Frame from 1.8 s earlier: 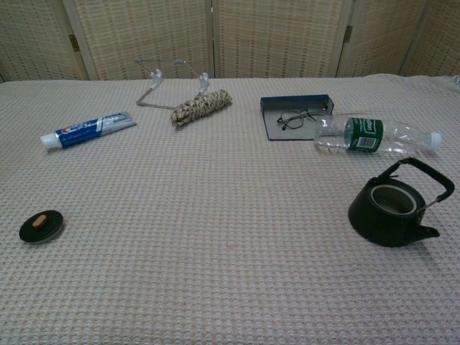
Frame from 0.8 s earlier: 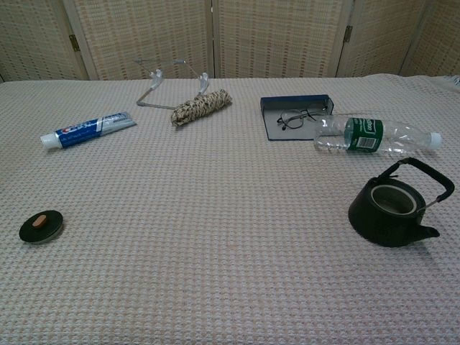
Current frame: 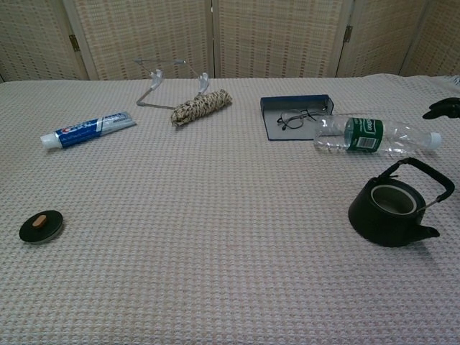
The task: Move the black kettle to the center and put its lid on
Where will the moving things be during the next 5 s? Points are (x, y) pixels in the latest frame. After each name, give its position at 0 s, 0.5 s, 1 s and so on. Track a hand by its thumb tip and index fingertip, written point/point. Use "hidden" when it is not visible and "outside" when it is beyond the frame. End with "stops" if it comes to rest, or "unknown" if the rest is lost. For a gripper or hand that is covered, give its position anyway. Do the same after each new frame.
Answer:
black kettle: (393, 208) (382, 208) (377, 207) (374, 200) (357, 190) (294, 180) (224, 162) (184, 153) (156, 156) (145, 164) (146, 167)
right robot hand: (459, 193)/(423, 116) (418, 196)/(380, 129) (410, 191)/(387, 154) (402, 182)/(394, 165) (378, 164)/(383, 152) (300, 141)/(317, 135) (209, 124)/(228, 120) (162, 119)/(176, 114) (145, 123)/(151, 116) (147, 136)/(133, 107) (156, 148)/(123, 95)

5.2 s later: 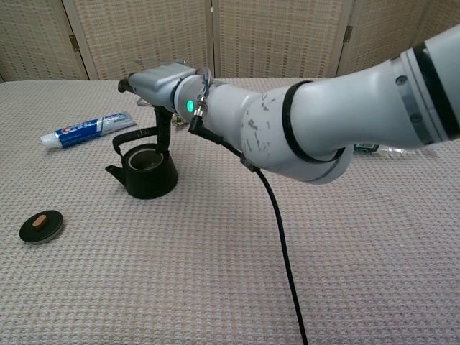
black lid with wooden knob: (42, 227) (42, 227) (42, 227) (42, 227) (42, 227) (42, 227) (42, 226) (45, 202) (53, 143) (101, 133) (129, 148)
right robot hand: (160, 152)/(121, 91) (199, 155)/(146, 93) (304, 137)/(248, 60) (405, 121)/(355, 29) outside outside outside outside outside outside outside
left robot hand: outside outside outside outside (25, 236)/(79, 194) (26, 243)/(75, 203) (27, 244)/(68, 210) (32, 219)/(67, 189) (41, 161)/(74, 131) (90, 148)/(120, 123) (118, 161)/(147, 138)

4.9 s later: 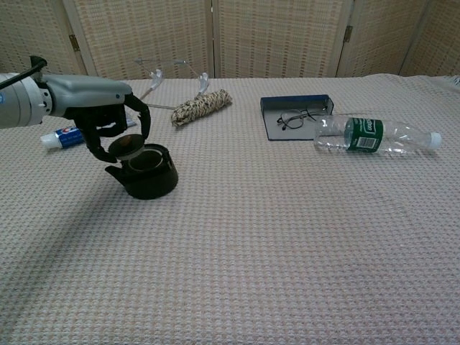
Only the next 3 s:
black lid with wooden knob: (126, 147) (140, 151) (147, 157) stops
left robot hand: (116, 160)/(144, 137) (128, 164)/(156, 141) (136, 165)/(172, 132) (124, 143)/(154, 121) (129, 142)/(157, 135) (131, 152)/(158, 146) (130, 156)/(160, 150)

